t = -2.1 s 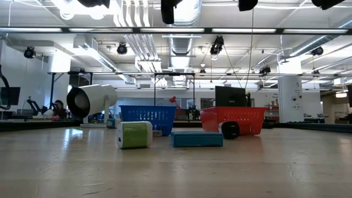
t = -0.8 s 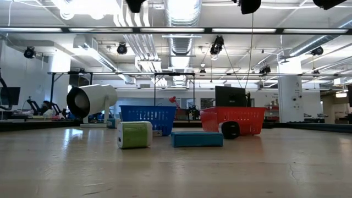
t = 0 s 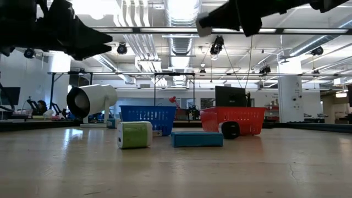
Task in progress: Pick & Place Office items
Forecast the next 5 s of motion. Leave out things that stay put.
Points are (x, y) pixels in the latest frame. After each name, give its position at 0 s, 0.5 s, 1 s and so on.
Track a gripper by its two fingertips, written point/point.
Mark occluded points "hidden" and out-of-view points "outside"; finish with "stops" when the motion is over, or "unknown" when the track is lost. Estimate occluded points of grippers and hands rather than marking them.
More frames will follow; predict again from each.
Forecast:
white charger: (203, 25) (221, 45) (234, 55) (232, 75) (230, 100) hidden hidden hidden hidden hidden hidden
robot's left gripper: (111, 47)/(112, 39) (110, 53)/(111, 48) (111, 48)/(111, 48) (112, 37)/(111, 36) stops
robot's right gripper: (203, 23)/(206, 19) (220, 46)/(222, 40) (235, 51)/(234, 48) (237, 76)/(236, 75) (231, 102)/(231, 99) (226, 115)/(224, 110) (227, 114)/(225, 108) (223, 101)/(222, 97) (224, 61)/(224, 61) (235, 27)/(231, 32) (255, 12)/(253, 14)

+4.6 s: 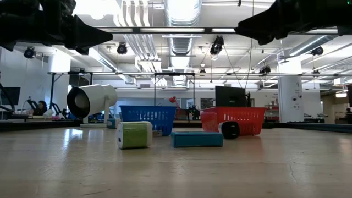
black rectangular power bank: (265, 126) (265, 126) (265, 126) (265, 126) (265, 126) (265, 126) (265, 126) (265, 126) (265, 126) (265, 126) (258, 119)
robot's right gripper: (239, 26)/(235, 31) (258, 10)/(257, 11) (250, 28)/(250, 28) (248, 34)/(248, 34) (243, 48)/(243, 48) (242, 53)/(242, 53) (255, 65)/(255, 65) (263, 96)/(264, 96) (260, 115)/(267, 113) (268, 121)/(276, 118) (263, 124)/(271, 124)

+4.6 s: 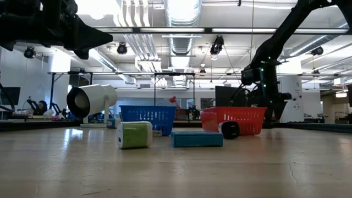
black rectangular power bank: (265, 126) (256, 118) (247, 109) (239, 101) (225, 30) (236, 33) (235, 50) (198, 68) (160, 88) (153, 106) hidden
robot's left gripper: (112, 38)/(112, 38) (112, 38)/(112, 38) (112, 38)/(112, 38) (112, 32)/(112, 32) (112, 27)/(112, 26) stops
robot's right gripper: (269, 122)/(278, 120) (262, 125)/(269, 125) (265, 129)/(269, 128) (242, 106)/(246, 107) (220, 22)/(219, 28) (240, 37)/(238, 42) (238, 56)/(237, 59) (203, 78)/(203, 79) (166, 98)/(168, 97) (162, 113)/(164, 109) (171, 49)/(172, 51)

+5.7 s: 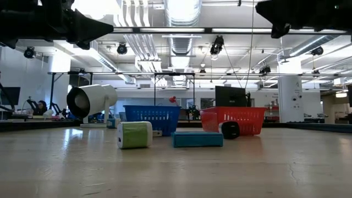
green and white charger: (135, 135) (135, 135) (135, 135) (135, 135) (135, 135) (135, 135) (135, 135) (135, 135) (135, 131) (141, 113) (158, 20)
robot's left gripper: (113, 28)/(113, 28) (113, 28)/(113, 28) (113, 30)/(113, 30) (113, 31)/(113, 31) (115, 29)/(115, 28) (144, 27)/(144, 26) (147, 81)/(148, 75) (135, 130)/(134, 128) (138, 135)/(132, 134) (137, 131)/(131, 131) (160, 24)/(156, 17)
robot's right gripper: (257, 6)/(255, 8) (255, 25)/(255, 25) (250, 46)/(250, 46) (238, 57)/(238, 57) (224, 46)/(224, 46) (235, 36)/(235, 36) (235, 31)/(235, 31) (235, 31)/(235, 31) (235, 31)/(235, 31) (235, 34)/(235, 34) (235, 35)/(235, 35)

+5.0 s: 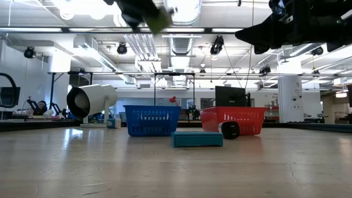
green and white charger: (158, 20) (124, 14) (112, 24) (127, 27) (166, 37) hidden hidden hidden hidden hidden hidden
robot's left gripper: (160, 24)/(156, 17) (119, 18)/(115, 13) (115, 24)/(111, 19) (113, 24)/(108, 19) (155, 27)/(155, 22) (213, 72)/(216, 71) (230, 100)/(233, 99) (216, 81)/(222, 76) (156, 8)/(154, 4) (115, 24)/(115, 24) (104, 28)/(104, 28)
robot's right gripper: (235, 35)/(235, 35) (231, 47)/(231, 48) (221, 43)/(221, 43) (237, 26)/(237, 26) (244, 26)/(243, 26) (243, 26)/(243, 27) (243, 27)/(243, 27) (243, 27)/(243, 27) (243, 27)/(243, 27) (241, 32)/(241, 32) (240, 35)/(240, 35)

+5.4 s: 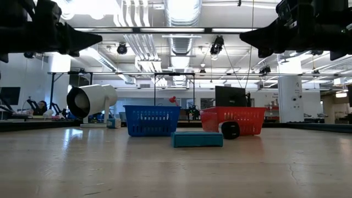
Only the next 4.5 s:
robot's right gripper: (240, 36)/(240, 36) (240, 37)/(239, 37) (232, 49)/(231, 50) (270, 56)/(270, 56) (335, 79)/(330, 80) outside outside outside outside outside

